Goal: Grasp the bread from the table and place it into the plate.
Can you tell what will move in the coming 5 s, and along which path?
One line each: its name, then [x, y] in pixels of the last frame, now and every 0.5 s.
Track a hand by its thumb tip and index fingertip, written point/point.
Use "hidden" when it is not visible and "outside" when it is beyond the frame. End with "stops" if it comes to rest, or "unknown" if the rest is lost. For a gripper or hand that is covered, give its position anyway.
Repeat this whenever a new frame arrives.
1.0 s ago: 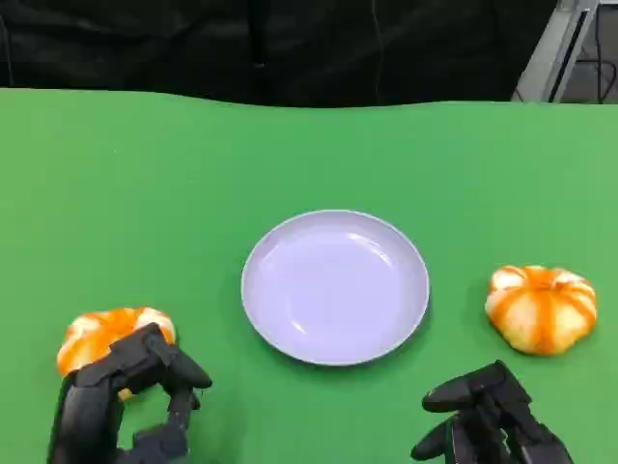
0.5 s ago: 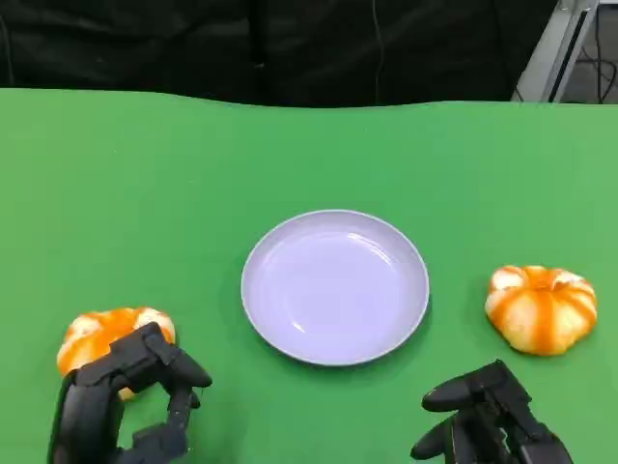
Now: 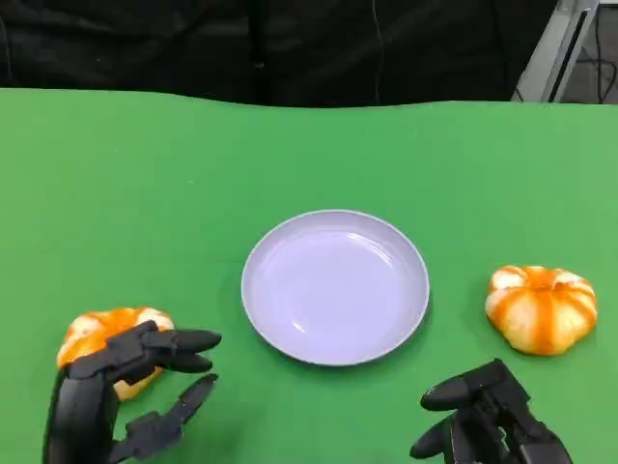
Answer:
orange-striped bread bun: [116, 352] [116, 352] [129, 339] [142, 326] [154, 313] [223, 262] [291, 230] [328, 248] [351, 272] stops
left robot hand: [214, 377]/[219, 337] [181, 387]/[178, 276] [181, 371]/[179, 281] [181, 354]/[180, 287] [182, 338]/[182, 293] [244, 298]/[252, 250] [309, 270]/[321, 220] [334, 290]/[349, 210] [340, 316]/[355, 204] [313, 321]/[315, 199] [241, 327]/[257, 264]

